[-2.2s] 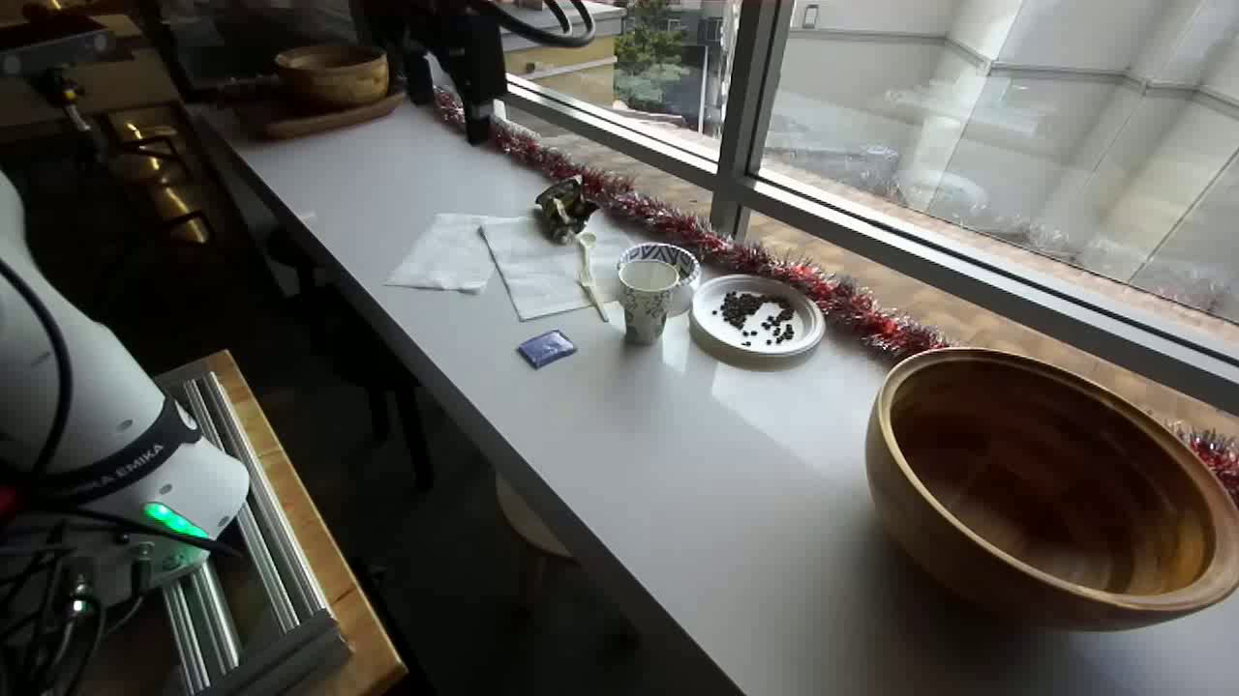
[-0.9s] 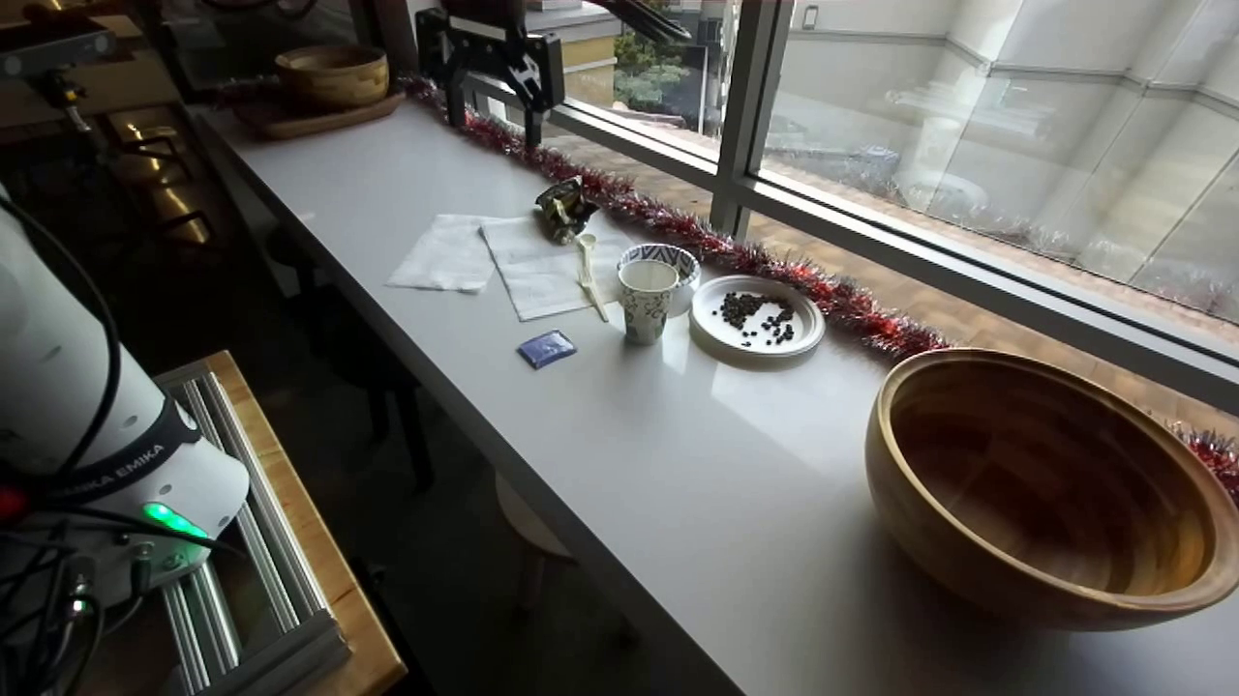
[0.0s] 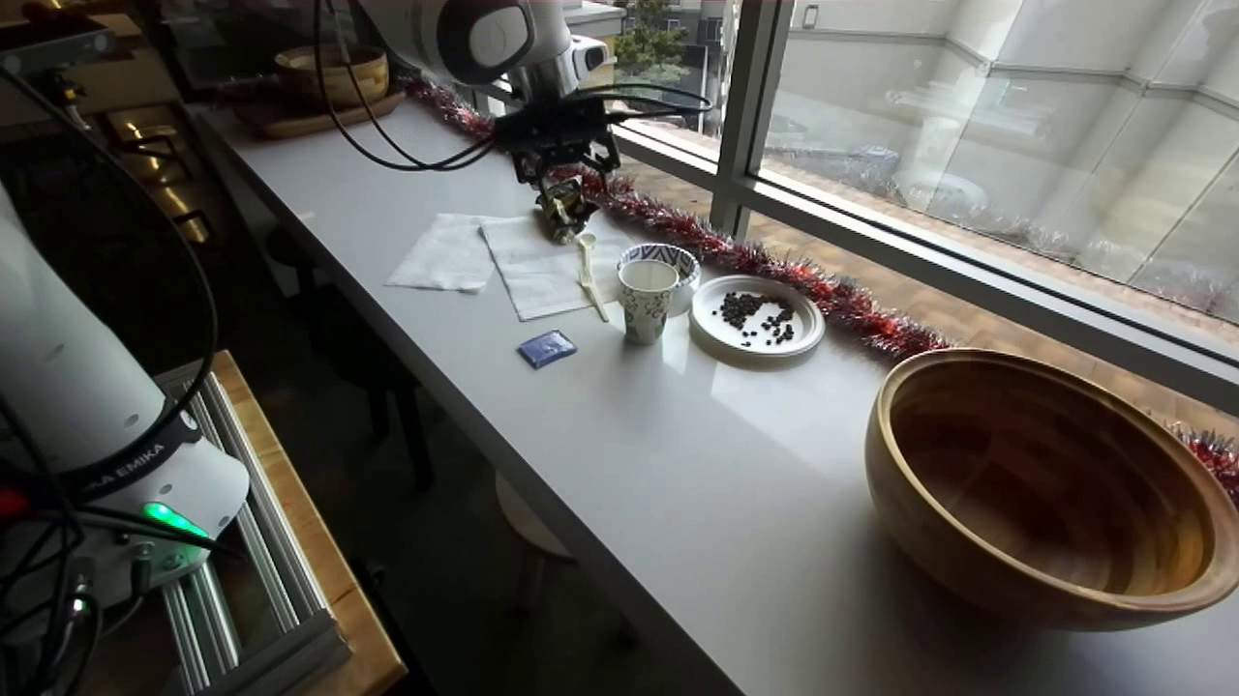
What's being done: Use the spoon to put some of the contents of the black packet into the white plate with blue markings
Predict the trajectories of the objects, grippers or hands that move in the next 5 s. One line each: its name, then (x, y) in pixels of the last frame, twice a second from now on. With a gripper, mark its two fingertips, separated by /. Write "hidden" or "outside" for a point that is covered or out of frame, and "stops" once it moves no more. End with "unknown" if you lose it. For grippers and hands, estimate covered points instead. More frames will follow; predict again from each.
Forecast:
gripper: (604, 191)/(550, 200) (597, 215)/(546, 220) (598, 213)/(547, 218) (601, 220)/(552, 225) (609, 236)/(563, 241) (600, 249)/(568, 253) (596, 252)/(584, 253) (590, 241)/(584, 242) (592, 245)/(586, 245) (579, 255)/(573, 255) (569, 251)/(562, 251)

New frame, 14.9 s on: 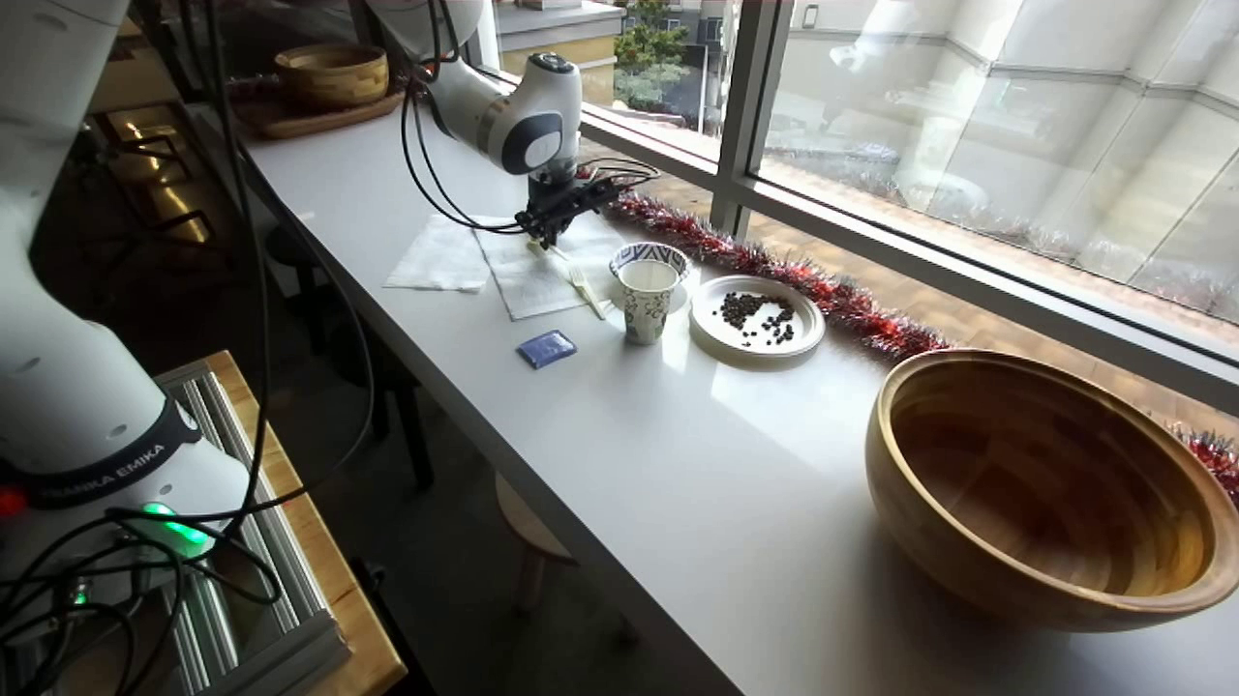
cream plastic spoon: (548, 257) (546, 257) (542, 245) (537, 233) (554, 204) (592, 222) (601, 234) (617, 247) (632, 254) (643, 251) (645, 244)
gripper: (551, 246)/(546, 248) (549, 248)/(544, 251) (541, 233)/(536, 237) (534, 232)/(529, 235) (557, 206)/(550, 208) (599, 219)/(591, 219) (611, 232)/(604, 232) (627, 242)/(620, 242) (636, 249)/(629, 250) (648, 245)/(641, 248) (650, 236)/(644, 240)

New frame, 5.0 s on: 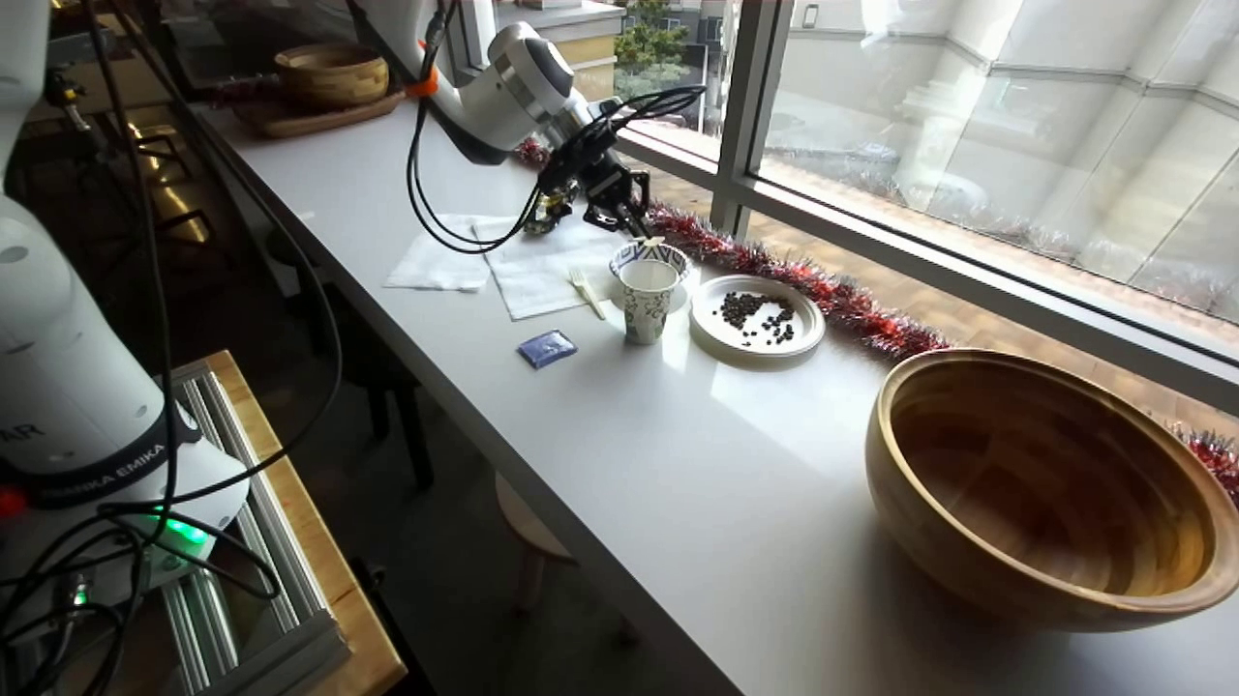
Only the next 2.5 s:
cream plastic spoon: (645, 244) (622, 241) (600, 238) (585, 241) (586, 253) (591, 257)
gripper: (650, 236)/(644, 240) (628, 193)/(622, 196) (612, 216)/(606, 217) (591, 238)/(584, 239) (593, 246)/(586, 247) (590, 233)/(560, 237)

